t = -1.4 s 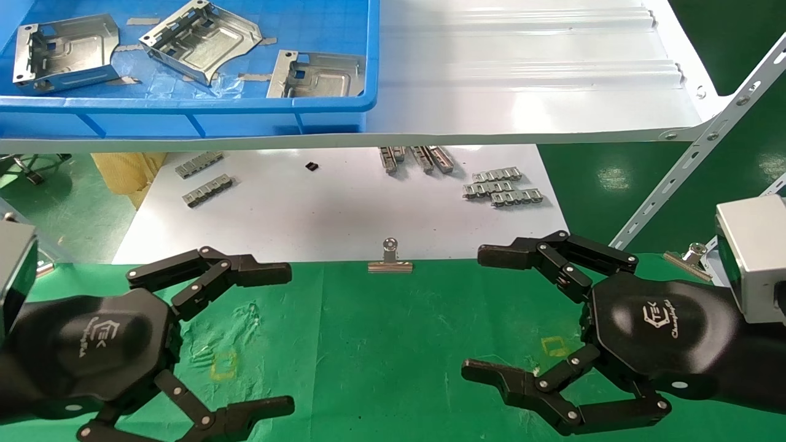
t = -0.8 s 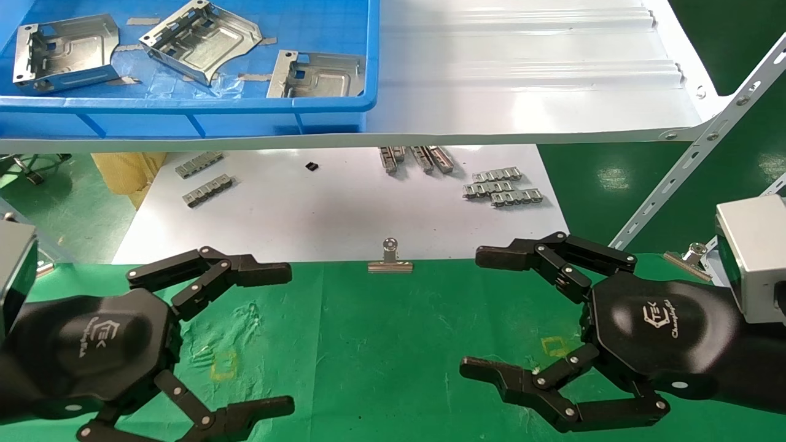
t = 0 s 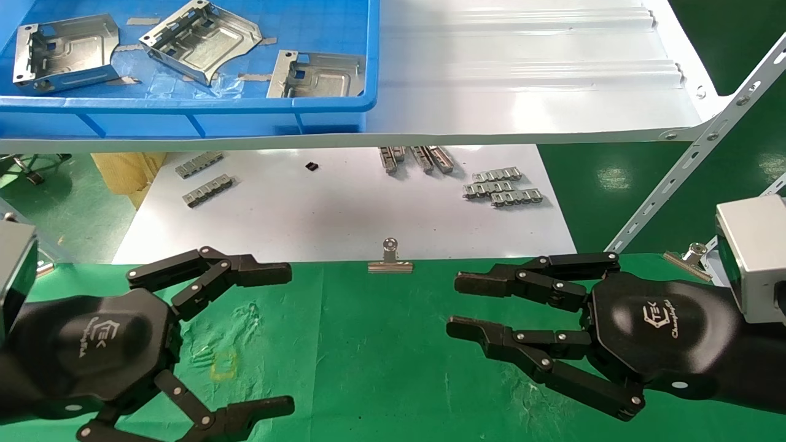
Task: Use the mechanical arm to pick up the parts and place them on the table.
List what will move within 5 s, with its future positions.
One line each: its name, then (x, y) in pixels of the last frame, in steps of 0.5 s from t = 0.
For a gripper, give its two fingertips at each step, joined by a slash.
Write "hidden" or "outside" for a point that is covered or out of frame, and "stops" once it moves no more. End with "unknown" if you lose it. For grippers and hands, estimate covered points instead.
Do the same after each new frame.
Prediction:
silver metal bracket: (201, 42) (201, 42) (201, 42) (201, 42) (199, 37) (187, 14) (201, 15) (210, 155) (199, 319) (204, 378) (214, 374)
robot's left gripper: (290, 388)/(287, 279) (278, 179)/(252, 108) (226, 14)/outside (214, 20)/outside (205, 9)/outside outside outside (223, 78)/(219, 67) (221, 265)/(220, 255) (231, 331)/(231, 322) (234, 335)/(235, 323)
robot's right gripper: (455, 331)/(460, 278) (452, 310)/(454, 295) (452, 306)/(453, 300) (452, 307)/(453, 298) (453, 323)/(457, 284) (462, 352)/(469, 263) (471, 368)/(478, 254) stops

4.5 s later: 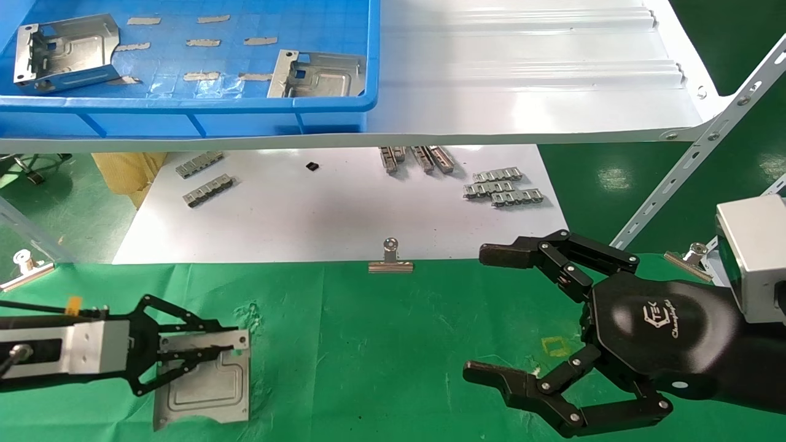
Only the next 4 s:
robot's left gripper: (231, 331)/(231, 322) (234, 335)/(235, 323) (221, 347)/(220, 316) (217, 320)/(205, 272) (216, 310)/(200, 255) (237, 307)/(222, 249) (257, 311)/(244, 245) (274, 331)/(264, 251) (288, 379)/(284, 275)

